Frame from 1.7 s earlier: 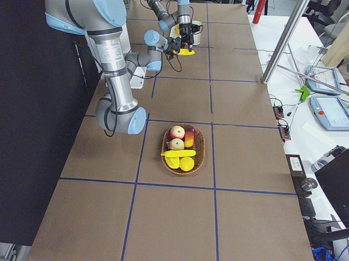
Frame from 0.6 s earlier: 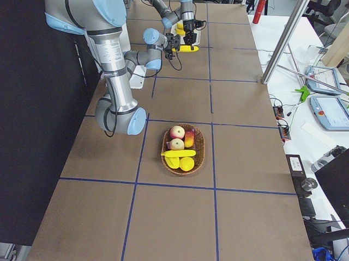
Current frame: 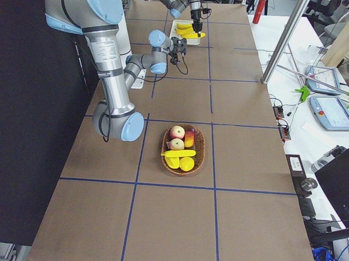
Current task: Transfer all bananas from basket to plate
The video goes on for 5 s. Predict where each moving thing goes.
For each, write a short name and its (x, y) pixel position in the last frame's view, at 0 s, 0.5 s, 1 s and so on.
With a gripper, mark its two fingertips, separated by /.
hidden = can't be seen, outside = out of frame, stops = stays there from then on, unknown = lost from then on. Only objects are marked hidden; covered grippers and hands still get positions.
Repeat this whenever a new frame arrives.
yellow banana: (179, 153) (179, 153) (179, 153) (179, 153) (179, 153) (179, 153) (179, 153) (179, 153) (179, 153) (190, 127) (201, 100)
robot's left gripper: (197, 36)/(199, 36) (193, 29)/(194, 30) (192, 26)/(195, 29) (193, 26)/(196, 29) (195, 28)/(198, 31) (197, 30)/(199, 32) stops
robot's right gripper: (182, 49)/(181, 64) (190, 61)/(189, 75) (194, 68)/(193, 83) (188, 95)/(189, 109) (179, 119)/(180, 135) (175, 140)/(175, 156) (176, 145)/(176, 160) (177, 149)/(178, 157) (178, 149)/(178, 155) (182, 138)/(183, 144) (198, 106)/(198, 112)

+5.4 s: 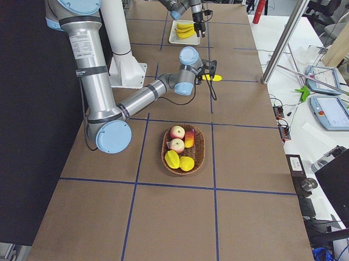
yellow banana: (210, 78) (201, 69) (191, 60) (188, 58) (188, 58) (189, 58) (189, 57) (189, 49) (188, 39) (187, 29) (186, 33)
robot's left gripper: (199, 37)/(204, 38) (198, 43)/(204, 42) (193, 51)/(200, 49) (191, 57)/(198, 55) (190, 58)/(196, 57) (190, 59)/(193, 59) (191, 59)/(194, 58) (197, 47)/(199, 47) (191, 32)/(192, 33) stops
robot's right gripper: (203, 74)/(202, 79) (186, 59)/(185, 64) (181, 56)/(180, 61) (181, 55)/(180, 60) (181, 54)/(180, 59) (181, 53)/(180, 59) (180, 47)/(179, 61) (186, 45)/(184, 59) (195, 61)/(195, 75) (196, 72)/(197, 86) (196, 74)/(198, 87)

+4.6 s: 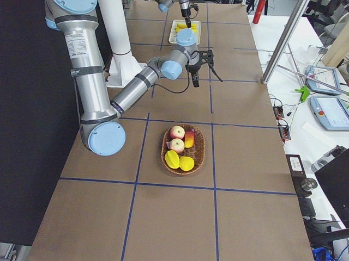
yellow banana: (187, 28) (186, 34) (185, 38) stops
robot's left gripper: (190, 30)/(190, 32) (190, 33)/(191, 34) (190, 31)/(192, 34) (194, 22)/(195, 26) (199, 3)/(198, 8) outside/(194, 0) outside stops
robot's right gripper: (196, 72)/(198, 86) (196, 74)/(198, 87) (196, 78)/(198, 91) (197, 98)/(201, 112) (196, 135)/(200, 152) (195, 148)/(199, 166) (196, 151)/(198, 169) (196, 149)/(196, 168) (188, 153)/(187, 173) (181, 160)/(180, 180) (182, 160)/(180, 181)

